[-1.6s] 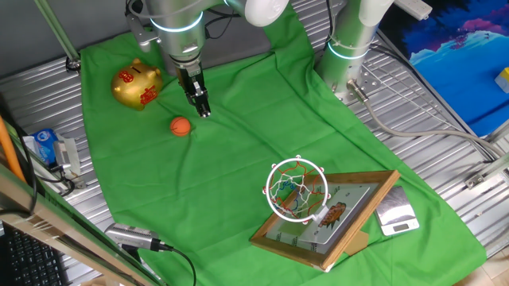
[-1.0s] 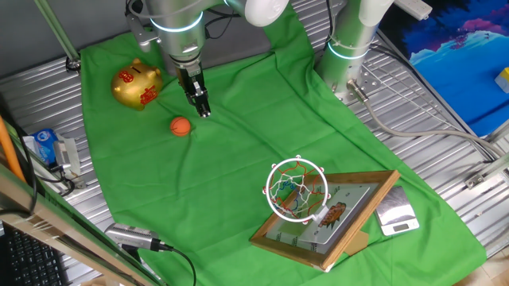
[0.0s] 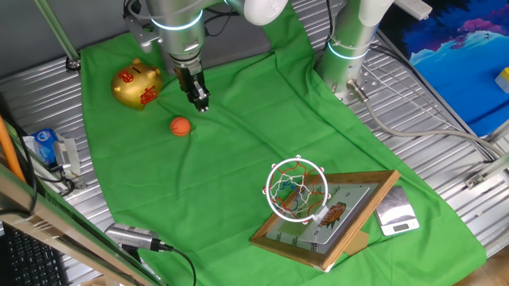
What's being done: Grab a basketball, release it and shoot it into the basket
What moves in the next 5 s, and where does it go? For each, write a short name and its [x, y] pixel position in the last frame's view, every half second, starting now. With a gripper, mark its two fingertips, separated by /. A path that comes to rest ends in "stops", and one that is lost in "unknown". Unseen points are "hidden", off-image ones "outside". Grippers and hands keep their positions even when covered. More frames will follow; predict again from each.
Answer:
gripper: [201, 112]/[192, 98] [197, 106]/[196, 105] [196, 106]/[196, 106] [196, 106]/[196, 106] [197, 106]/[197, 106] [197, 106]/[197, 106] [195, 106]/[195, 106] [185, 107]/[185, 107] [173, 107]/[173, 107] stops

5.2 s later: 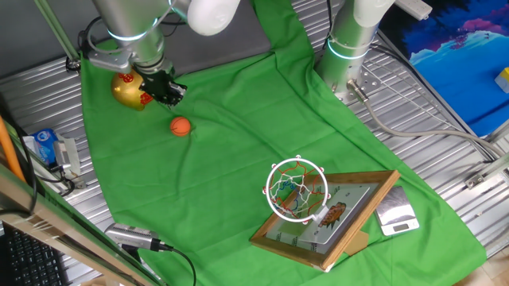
gripper: [172, 108]/[172, 108] [172, 108]/[172, 108] [172, 107]/[172, 107] [174, 108]/[172, 107] [181, 112]/[163, 110] [186, 113]/[154, 113] [187, 118]/[155, 119] [191, 121]/[160, 122] [189, 123]/[165, 124] stops

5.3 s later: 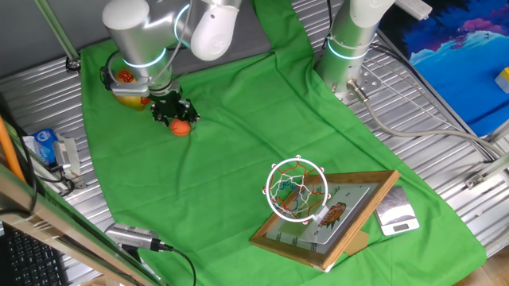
small orange basketball: [181, 126] [181, 126] [178, 123] [176, 119] [173, 115] stops
gripper: [192, 126]/[168, 125] [188, 126]/[172, 125] [187, 124]/[171, 122] [184, 121]/[168, 118] [182, 115]/[166, 112] stops

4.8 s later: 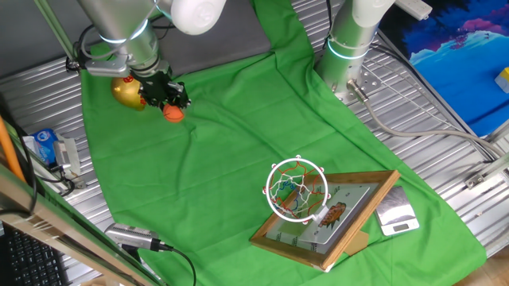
small orange basketball: [173, 112] [173, 112] [173, 112] [173, 112] [173, 112] [180, 117] [192, 128] [201, 133] [209, 137] [211, 140] [211, 141]
gripper: [182, 111]/[165, 110] [182, 111]/[165, 111] [183, 111]/[165, 110] [182, 111]/[165, 110] [183, 111]/[165, 111] [186, 112]/[169, 112] [200, 125]/[181, 123] [213, 132]/[195, 130] [220, 136]/[202, 133] [220, 140]/[202, 137] [221, 140]/[202, 137]

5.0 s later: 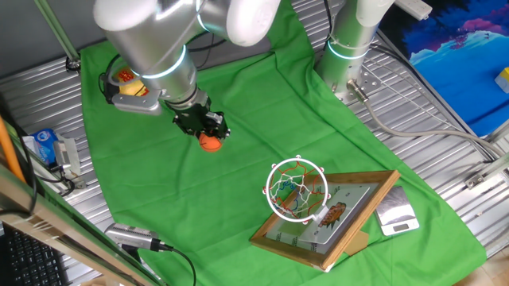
small orange basketball: [211, 141] [211, 141] [215, 143] [228, 153] [240, 160] [250, 164] [250, 164] [254, 166] [264, 173] [273, 178] [277, 178]
gripper: [221, 140]/[202, 137] [221, 138]/[202, 138] [224, 140]/[205, 141] [237, 152]/[217, 150] [259, 160]/[238, 157] [261, 162]/[240, 158] [261, 161]/[240, 159] [263, 160]/[242, 159] [275, 172]/[253, 168] [284, 177]/[264, 172] [289, 177]/[268, 172]

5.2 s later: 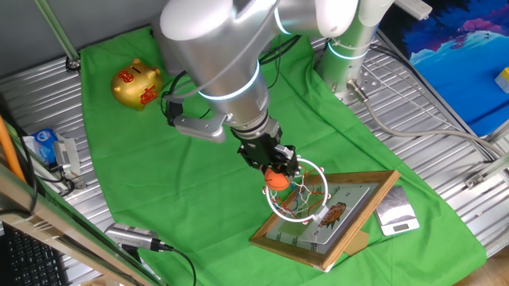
small orange basketball: [278, 178] [278, 179] [278, 179] [278, 179] [283, 182] [287, 186] [289, 188] [289, 188] [290, 188] [277, 179] [224, 143]
gripper: [289, 177]/[268, 172] [289, 177]/[268, 172] [289, 176]/[268, 173] [289, 176]/[268, 174] [297, 182]/[275, 178] [301, 185]/[279, 181] stops

